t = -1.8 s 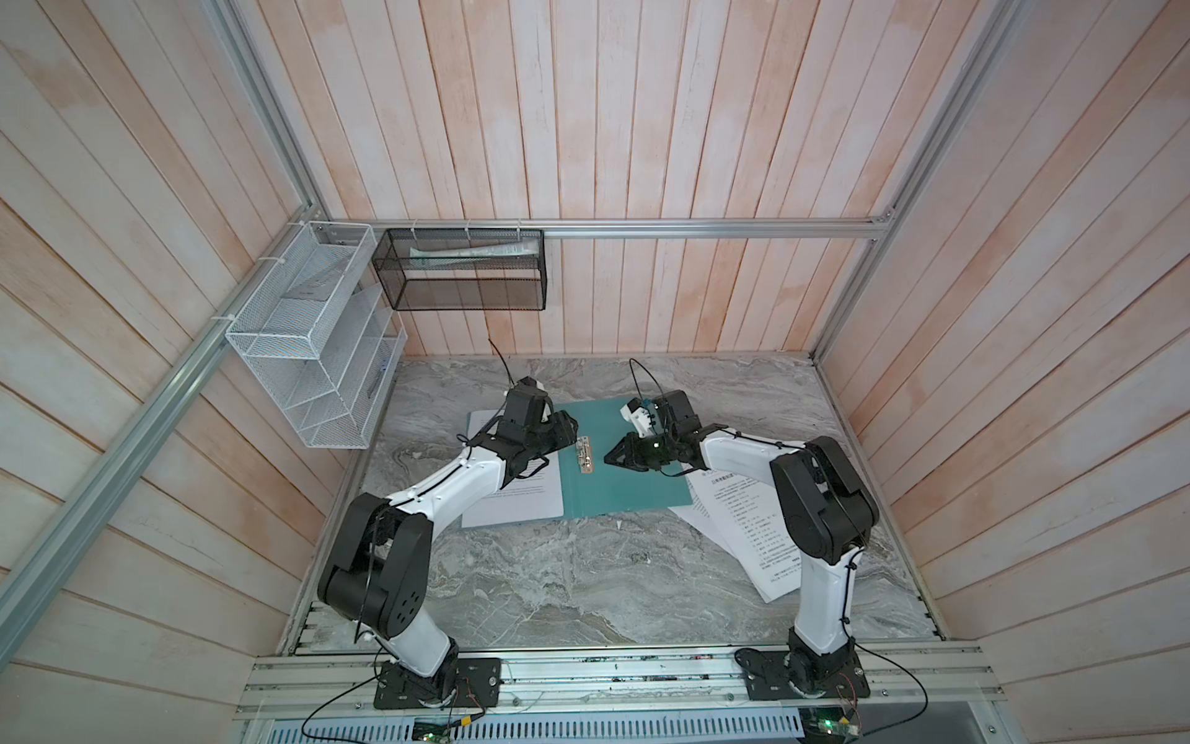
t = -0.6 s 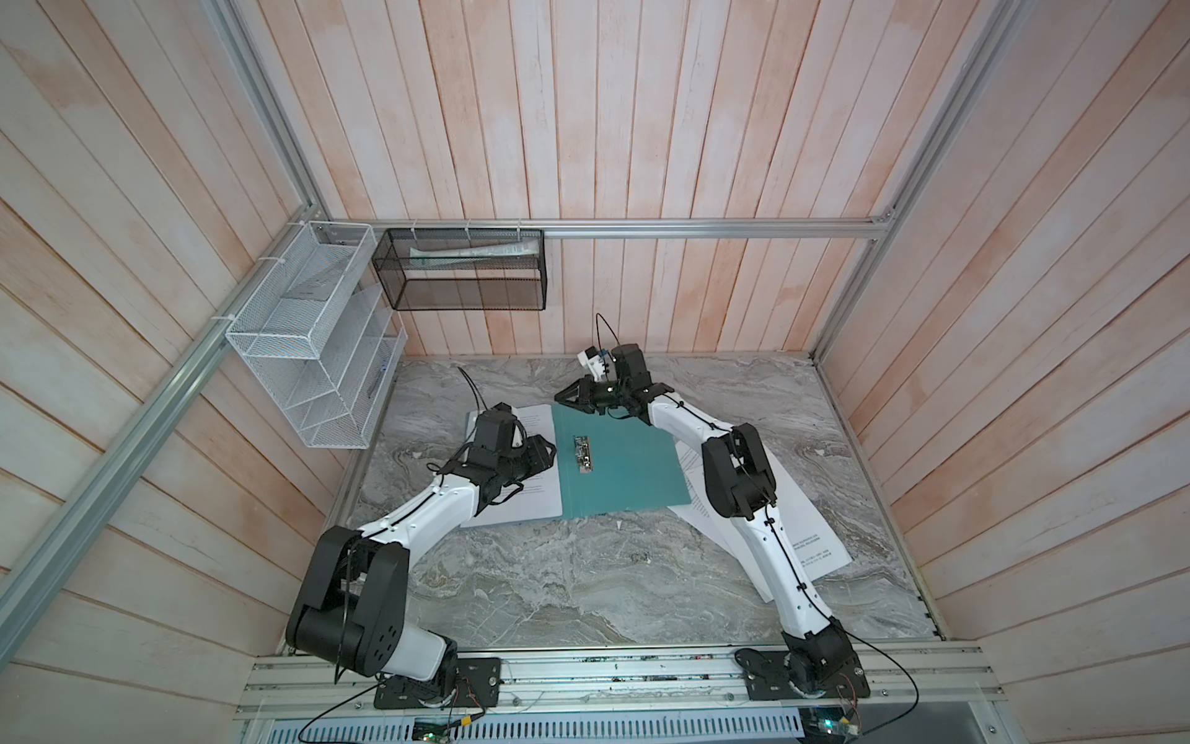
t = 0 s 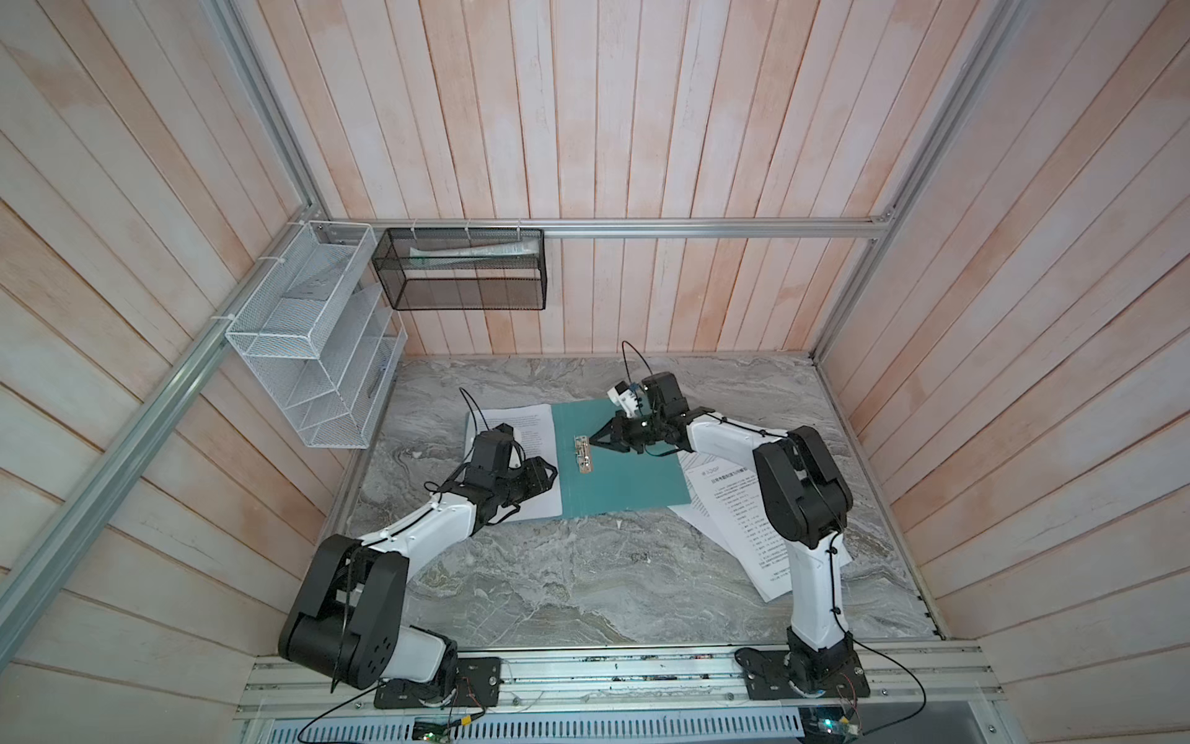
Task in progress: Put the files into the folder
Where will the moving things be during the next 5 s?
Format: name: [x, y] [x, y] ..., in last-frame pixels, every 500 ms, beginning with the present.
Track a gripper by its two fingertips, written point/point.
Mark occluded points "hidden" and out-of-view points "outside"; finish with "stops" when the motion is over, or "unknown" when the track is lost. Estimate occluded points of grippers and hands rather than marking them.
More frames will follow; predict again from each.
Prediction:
printed sheet with bold heading: [766, 519] [766, 519] [766, 519] [766, 519] [766, 519] [766, 519] [764, 519] [758, 517] [754, 515] [751, 513] [740, 500]
robot's left gripper: [538, 479]/[556, 471] [538, 476]/[556, 468] [538, 477]/[556, 469] [549, 475]/[572, 468] [647, 467]/[671, 465] [686, 459]/[709, 455] [686, 474]/[710, 471] [682, 474]/[706, 470] [678, 473]/[699, 469] [687, 474]/[696, 471] [693, 446]/[693, 446]
robot's right gripper: [589, 441]/[589, 441] [576, 463]/[576, 463] [564, 426]/[564, 426] [599, 398]/[604, 401] [735, 441]/[750, 450] [766, 453]/[783, 464] [787, 460]/[803, 473] [779, 471]/[794, 484] [767, 477]/[779, 489] [759, 474]/[769, 485] [766, 454]/[774, 464]

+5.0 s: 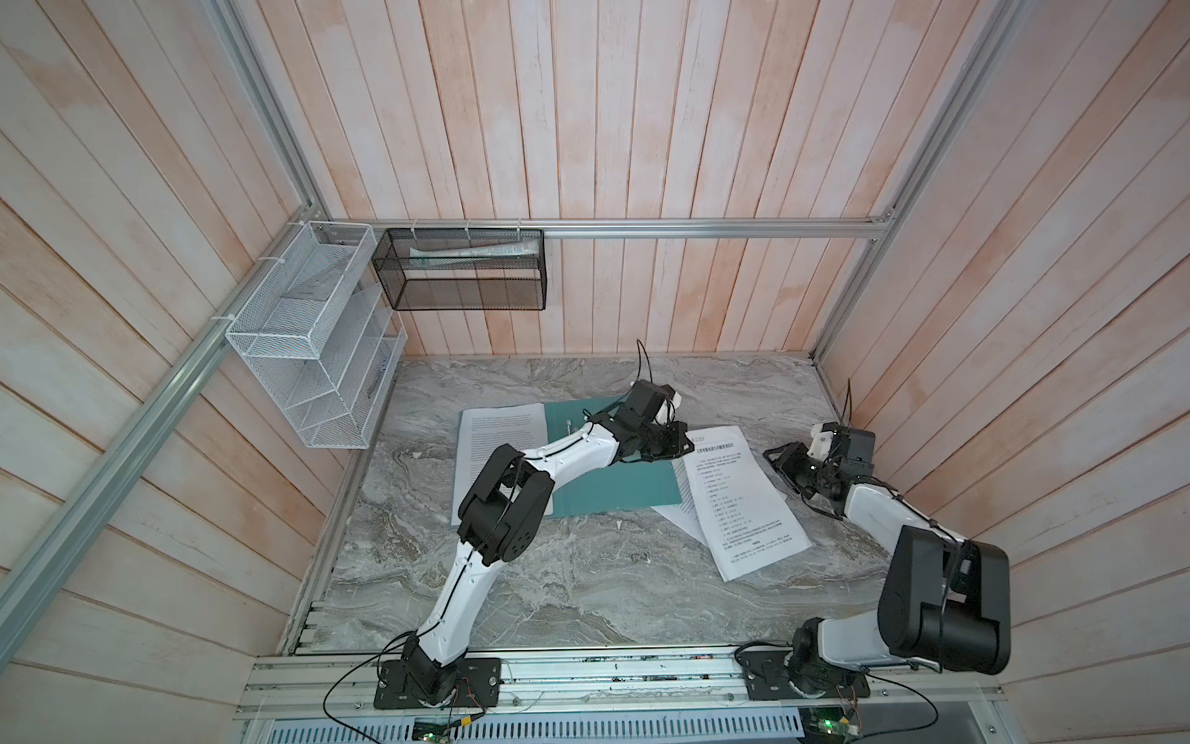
printed sheet with bold heading: [740, 500] [670, 456] [628, 441] [625, 445] [630, 452] [628, 450] [627, 446] [621, 446] stops
robot's left gripper: [693, 446]/[693, 446] [617, 385]/[617, 385] [590, 391]/[590, 391] [591, 393]/[591, 393] [591, 406]/[591, 406] [588, 404]/[588, 404] [587, 401]/[589, 401] [582, 406]/[588, 407] [578, 398]/[588, 399] [573, 392]/[590, 394] [572, 388]/[596, 391]
robot's right gripper: [766, 454]/[774, 464] [719, 439]/[727, 447] [689, 447]/[698, 453] [682, 446]/[691, 452] [669, 449]/[679, 455] [664, 450]/[673, 455] [659, 447]/[668, 452] [654, 449]/[663, 453] stops

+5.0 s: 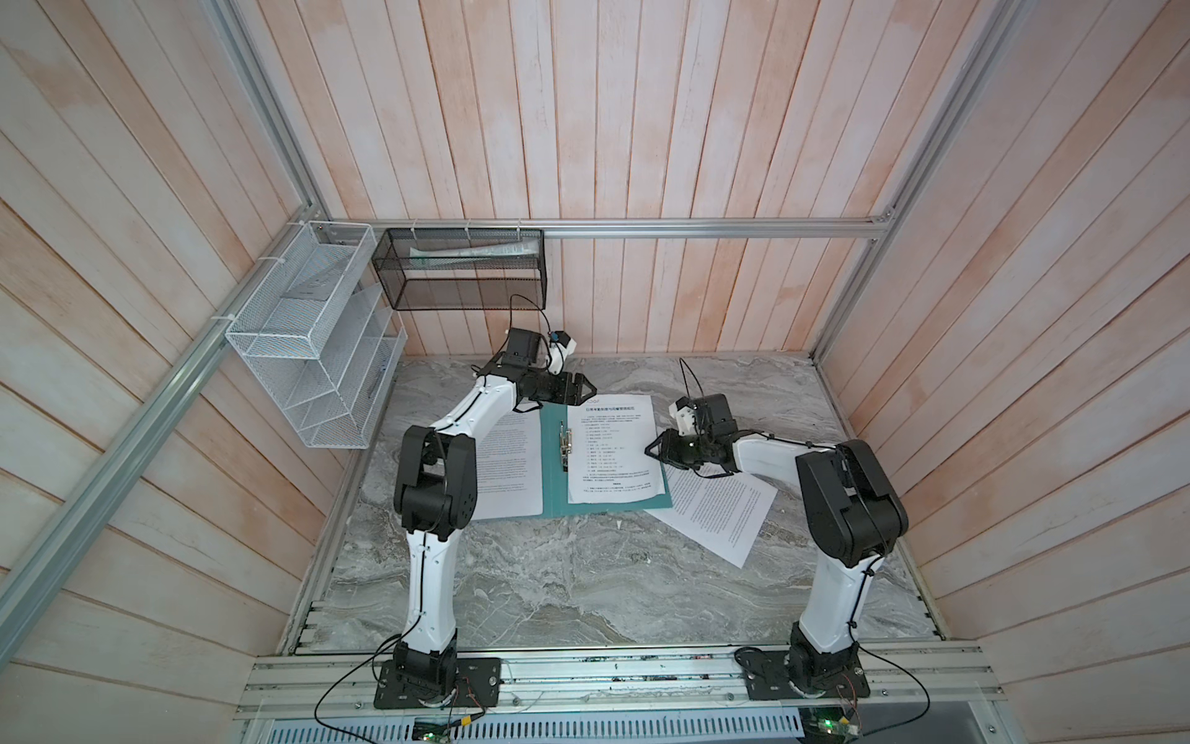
robot's left gripper: [572, 388]/[596, 391] [575, 408]/[600, 411] [574, 421]/[599, 423] [575, 421]/[599, 423] [586, 422]/[611, 425] [649, 453]/[677, 460] [658, 484]/[685, 491] stops
robot's right gripper: [646, 451]/[655, 454] [643, 457]/[650, 459] [649, 464]/[649, 464] [647, 457]/[647, 457] [657, 442]/[676, 447] [734, 444]/[770, 451] [738, 479]/[776, 489] [709, 499]/[735, 513] [694, 477]/[711, 493] [691, 465]/[705, 477] [701, 460]/[715, 470]

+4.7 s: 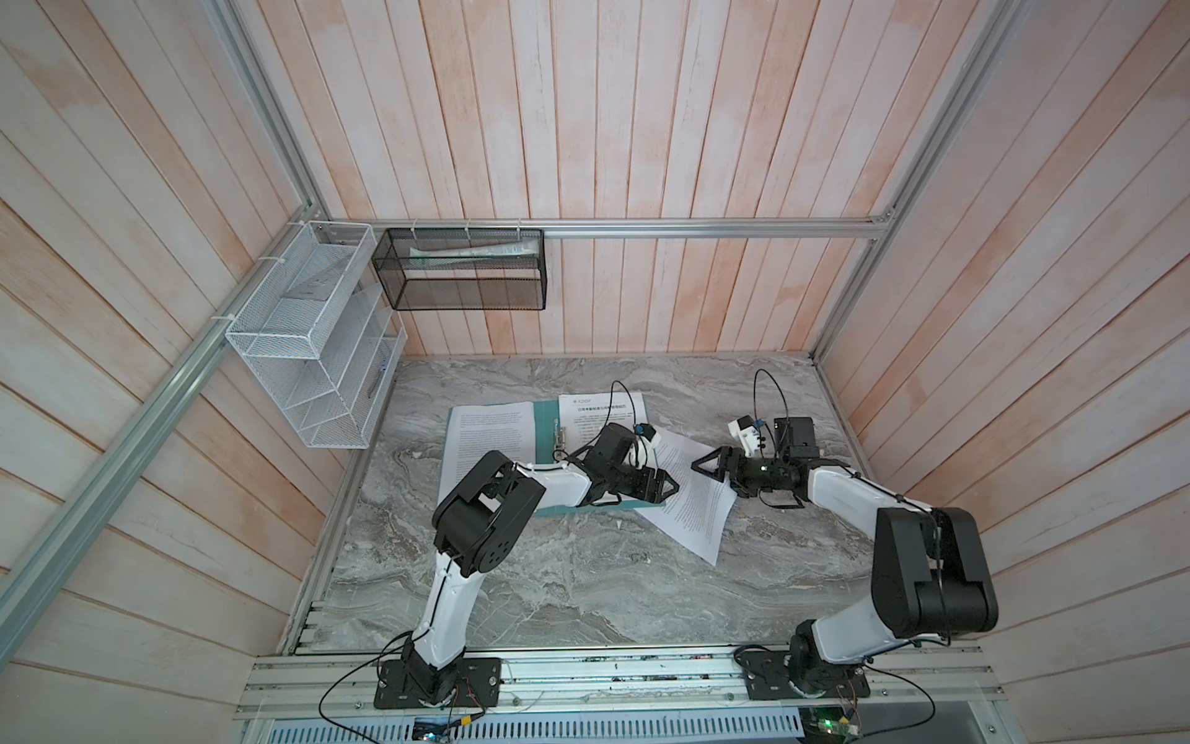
printed sheet with dense text: [684, 495] [684, 496] [684, 496] [689, 490] [711, 442] [684, 391] [635, 400] [612, 420] [611, 439] [616, 450] [606, 446]
robot's left gripper: [654, 481]/[678, 488] [653, 481]/[677, 487] [652, 481]/[675, 487] [645, 476]/[668, 480] [615, 442]/[638, 441] [565, 451]/[588, 445] [538, 459]/[561, 452] [535, 467]/[558, 459] [534, 471]/[557, 462] stops
robot's right gripper: [694, 466]/[708, 477] [702, 475]/[716, 484] [719, 490]/[719, 490] [730, 477]/[730, 477] [748, 414]/[748, 414] [687, 350]/[687, 350] [669, 360]/[669, 360] [646, 422]/[646, 422] [643, 444]/[643, 444] [646, 462]/[646, 462] [637, 463]/[637, 463]

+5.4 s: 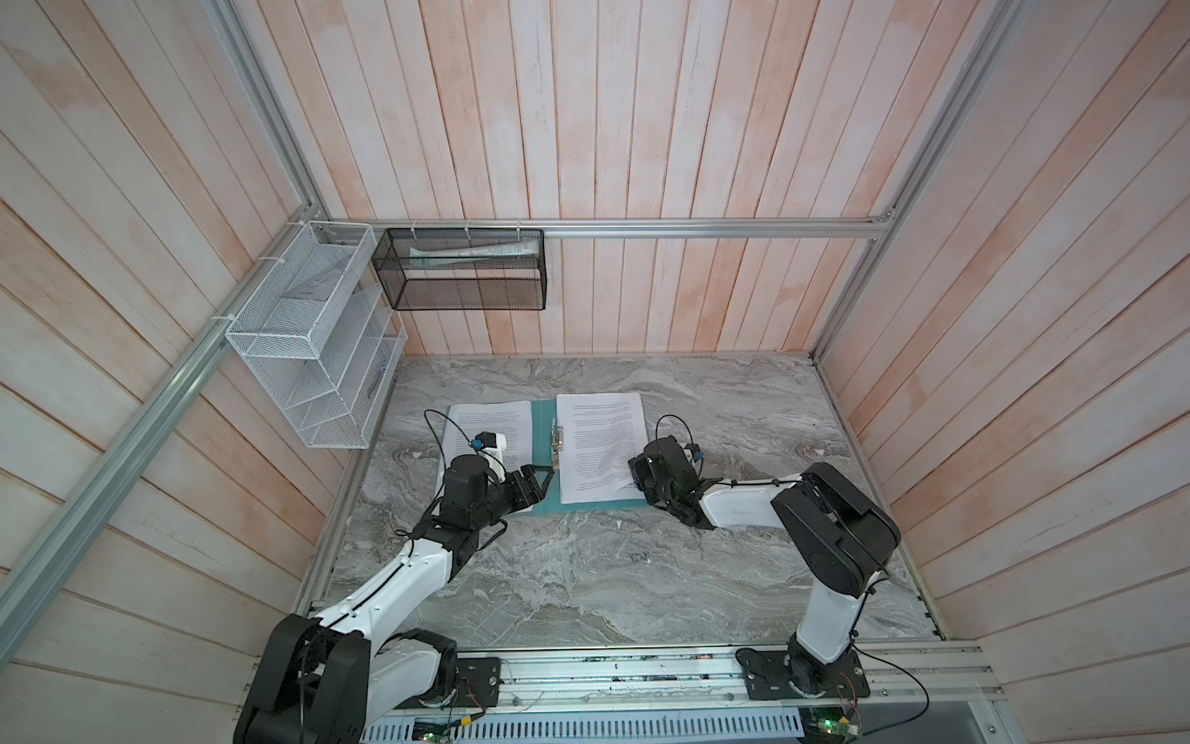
open teal folder: [547, 456] [547, 456] [547, 456] [547, 456] [547, 456] [547, 456] [556, 457] [583, 474] [601, 485] stops
printed sheet with dense text: [602, 446] [603, 446] [604, 446] [604, 446] [604, 446] [604, 446] [614, 449] [641, 472] [660, 487] stops
robot's left gripper: [528, 479]/[552, 470] [528, 482]/[552, 473] [528, 482]/[552, 473] [526, 481]/[552, 471] [541, 424]/[566, 415] [543, 445]/[567, 435] [561, 446]/[583, 436] [588, 462]/[608, 451] [606, 474]/[627, 463] [608, 466]/[626, 456] [607, 459]/[624, 448]
robot's right gripper: [634, 463]/[634, 463] [628, 459]/[630, 463] [618, 448]/[629, 466] [659, 461]/[676, 482] [665, 438]/[678, 447] [682, 440]/[694, 448] [682, 446]/[693, 455] [693, 450]/[705, 458] [705, 472]/[718, 482] stops

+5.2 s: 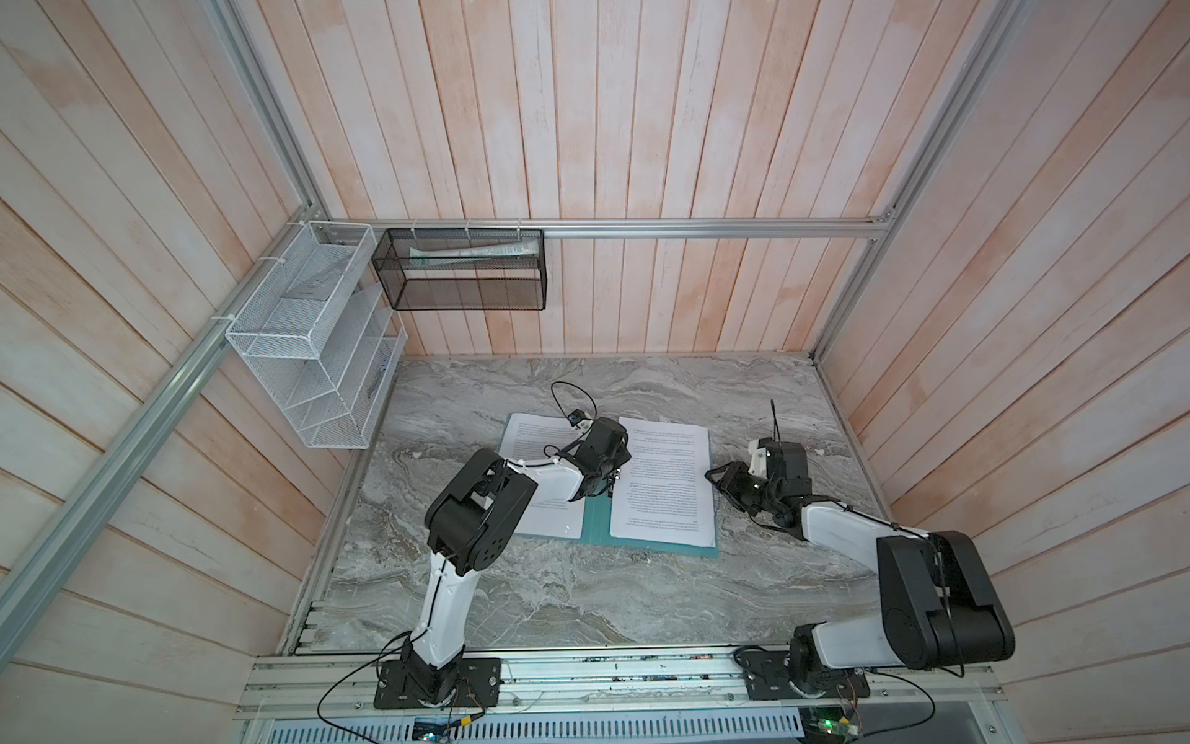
robot's left gripper: [607, 454]/[622, 443] [591, 445]/[602, 436] [575, 418]/[594, 405] [505, 461]/[526, 442] [508, 496]/[529, 477] [509, 503]/[528, 484] [510, 501]/[528, 483] [511, 501]/[527, 483] [511, 501]/[527, 483] [509, 509]/[525, 490] [507, 513]/[522, 495]
robot's right gripper: [708, 474]/[718, 484] [707, 467]/[715, 476] [659, 412]/[667, 415] [602, 430]/[611, 432] [598, 438]/[607, 440] [599, 443]/[608, 444] [601, 448]/[608, 450] [597, 442]/[603, 444] [586, 465]/[593, 466] [613, 478]/[619, 482] [600, 493]/[606, 495]

